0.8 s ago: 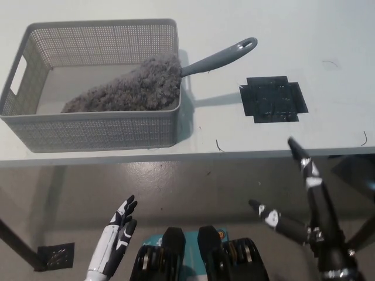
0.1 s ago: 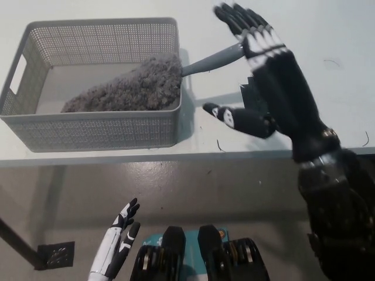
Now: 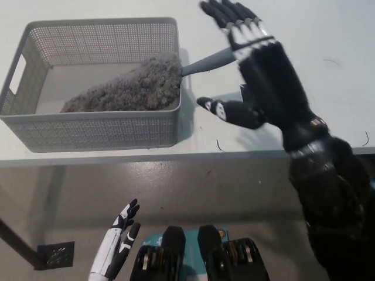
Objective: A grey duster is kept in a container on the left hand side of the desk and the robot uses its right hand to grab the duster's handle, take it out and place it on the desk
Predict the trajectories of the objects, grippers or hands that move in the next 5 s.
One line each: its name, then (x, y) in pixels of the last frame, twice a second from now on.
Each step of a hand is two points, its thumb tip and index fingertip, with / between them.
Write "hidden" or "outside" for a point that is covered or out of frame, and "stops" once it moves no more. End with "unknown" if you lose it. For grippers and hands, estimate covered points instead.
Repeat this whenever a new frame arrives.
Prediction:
grey fluffy duster: (149, 85) (149, 85) (149, 85) (149, 85) (149, 85) (135, 77) (125, 62) (149, 39) (206, 1) hidden (263, 16)
left robot hand: (138, 224)/(136, 200) (138, 226)/(136, 202) (138, 226)/(136, 199) (138, 227)/(135, 196) (139, 224)/(137, 193) (140, 223)/(138, 193) (141, 224)/(139, 195) (142, 227)/(140, 197) (144, 234)/(141, 204) (139, 235)/(137, 203) (133, 236)/(130, 205)
right robot hand: (198, 101)/(201, 5) (185, 85)/(158, 18) (197, 68)/(167, 11) (210, 63)/(183, 7) (219, 68)/(200, 29) (223, 77)/(213, 55) (221, 80)/(219, 64) (220, 68)/(220, 52) (245, 38)/(245, 31) (291, 23)/(294, 5) (319, 62)/(315, 25)

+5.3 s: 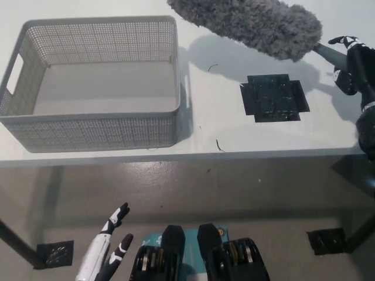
grey fluffy duster: (265, 29) (262, 42) (262, 77) (263, 82) stops
left robot hand: (131, 235)/(127, 204) (126, 233)/(121, 202) (125, 232)/(121, 201) (125, 233)/(120, 202) (126, 234)/(121, 204) (126, 235)/(122, 207) (128, 236)/(123, 209) (133, 234)/(129, 207) (145, 230)/(141, 201) (145, 227)/(141, 197) (146, 235)/(142, 204)
right robot hand: (336, 70)/(329, 42) (342, 76)/(335, 44) (343, 100)/(347, 50) (341, 84)/(351, 33) (315, 103)/(330, 53) (262, 173)/(279, 116) (218, 240)/(236, 173) (219, 256)/(244, 188) (230, 257)/(258, 199) (231, 241)/(263, 185) (234, 250)/(265, 191)

